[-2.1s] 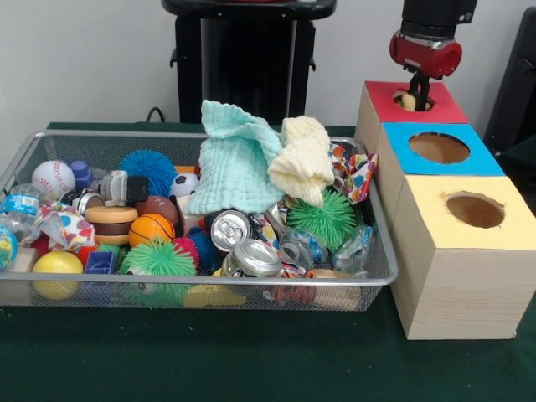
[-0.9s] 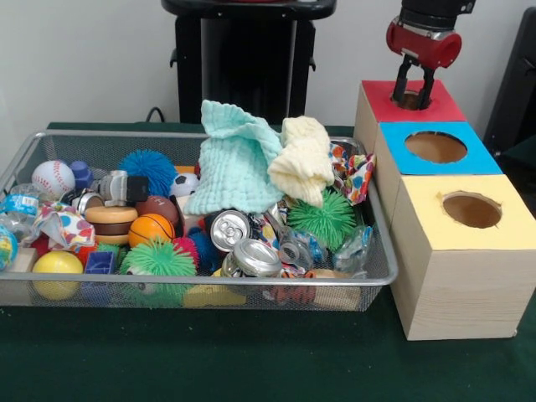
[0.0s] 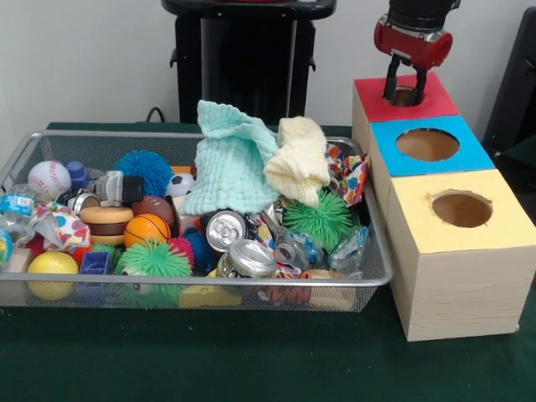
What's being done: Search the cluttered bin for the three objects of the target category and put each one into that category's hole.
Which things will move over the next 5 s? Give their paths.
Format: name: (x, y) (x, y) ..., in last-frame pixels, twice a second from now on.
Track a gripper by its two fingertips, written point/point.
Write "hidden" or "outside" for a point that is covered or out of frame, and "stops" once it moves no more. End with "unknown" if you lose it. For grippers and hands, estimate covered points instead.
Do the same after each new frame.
gripper: (403, 105)/(385, 98) (403, 102)/(385, 94) (412, 96)/(394, 89) (409, 100)/(392, 94) (391, 97)/(391, 97) (390, 96)/(390, 96) (393, 89)/(393, 89) (406, 90)/(406, 90) (397, 107)/(397, 107) (393, 100)/(393, 100) (402, 56)/(402, 56)

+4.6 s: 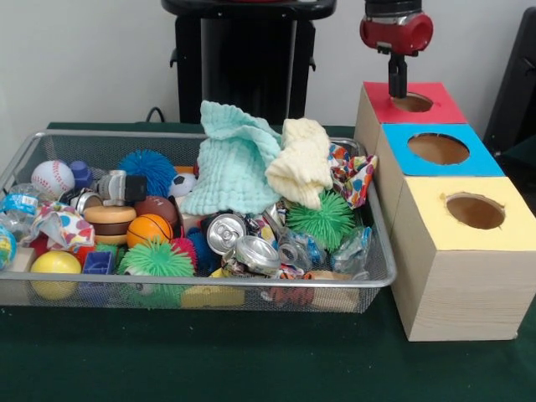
gripper: (393, 94)/(393, 94) (405, 49)/(405, 49) outside outside (259, 48)/(259, 48) (252, 88)/(252, 88) (255, 101)/(255, 101) (230, 104)/(230, 104) (196, 126)/(196, 126) (198, 134)/(198, 134) (189, 133)/(189, 133)

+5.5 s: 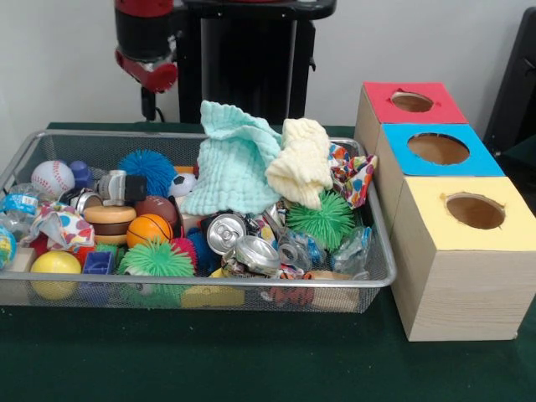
gripper: (144, 115)/(144, 115) (77, 56)/(77, 56) (63, 56)/(63, 56) (111, 98)/(111, 98) (136, 104)/(136, 104) (184, 103)/(184, 103) (214, 104)/(214, 104) (205, 113)/(205, 113) (216, 130)/(191, 119) (212, 140)/(187, 129) (239, 147)/(215, 137)

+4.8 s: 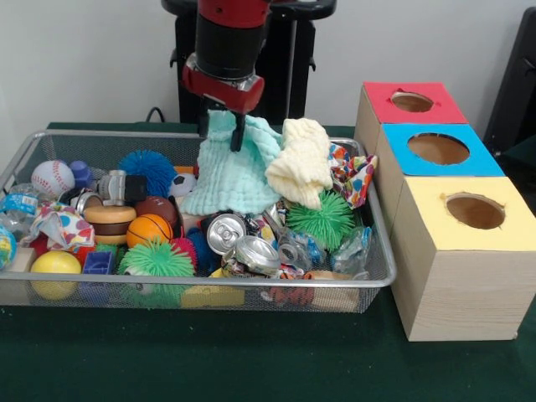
mint green cloth: (234, 164) (236, 162) (238, 162) (238, 162) (236, 160) (223, 155) (180, 151) (133, 158) (123, 174) (131, 189) (133, 197)
cream cloth: (301, 162) (301, 162) (301, 162) (299, 162) (299, 163) (297, 164) (292, 167) stops
gripper: (225, 146)/(201, 136) (256, 138)/(233, 129) (266, 135)/(243, 127) (262, 133)/(262, 133) (259, 135)/(259, 135) (216, 125)/(216, 125) (131, 118)/(131, 118) (67, 144)/(67, 144) (69, 157)/(69, 157) (121, 168)/(88, 163) (149, 171)/(116, 166)

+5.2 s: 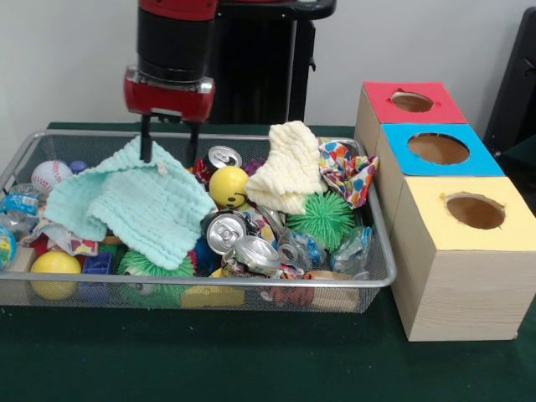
gripper: (178, 167)/(147, 163) (251, 161)/(223, 157) (287, 154)/(261, 151) (265, 144)/(239, 139) (252, 145)/(227, 140) (253, 153)/(229, 147) (297, 143)/(272, 136) (333, 117)/(310, 109) (311, 135)/(286, 128) (296, 128)/(269, 119) (272, 130)/(246, 122)

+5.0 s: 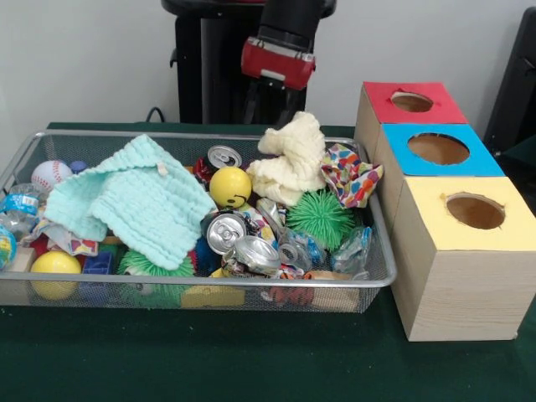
gripper: (272, 130)/(246, 122) (254, 139)/(231, 134) (276, 127)/(253, 121) (304, 69)/(281, 62) (332, 54)/(307, 48) (345, 96)/(319, 91) (314, 117)/(290, 110) (286, 128)/(263, 119) (284, 141)/(261, 134) (271, 122)/(247, 116) (263, 96)/(237, 90)

